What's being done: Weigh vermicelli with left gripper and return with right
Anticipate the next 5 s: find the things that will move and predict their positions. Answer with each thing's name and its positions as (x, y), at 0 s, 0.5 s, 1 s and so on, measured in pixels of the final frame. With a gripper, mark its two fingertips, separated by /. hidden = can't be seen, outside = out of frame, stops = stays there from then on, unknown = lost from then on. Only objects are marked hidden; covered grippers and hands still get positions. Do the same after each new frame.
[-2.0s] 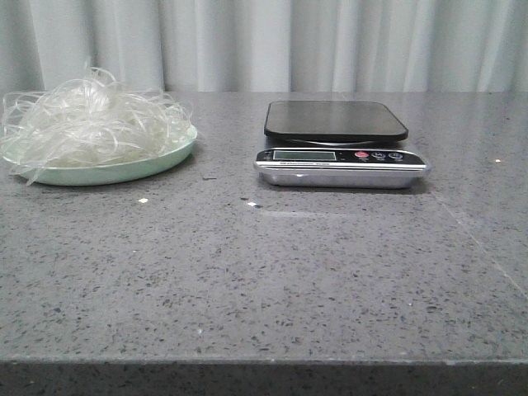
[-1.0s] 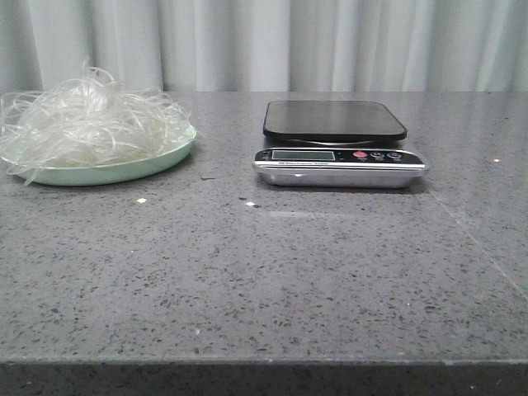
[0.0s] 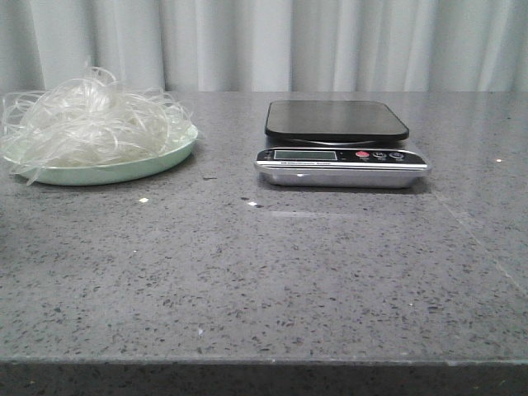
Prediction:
white vermicelli bundle: (97, 125) (103, 124) (109, 123) (115, 121) (260, 76) (326, 79) (328, 97) stops
left gripper: outside outside outside (120, 91)/(152, 91) (258, 39)/(287, 39) (315, 39)/(361, 42) outside outside outside outside outside

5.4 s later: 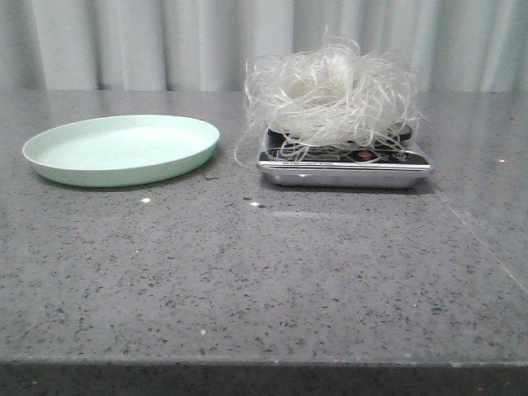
white vermicelli bundle: (329, 98) (329, 98) (329, 98) (329, 98) (327, 102) (252, 68) (136, 18) (112, 119) (117, 127) stops
right gripper: outside outside outside (314, 67)/(364, 64) (317, 80)/(349, 75) outside outside (97, 81)/(122, 76) (97, 82)/(154, 78) outside outside

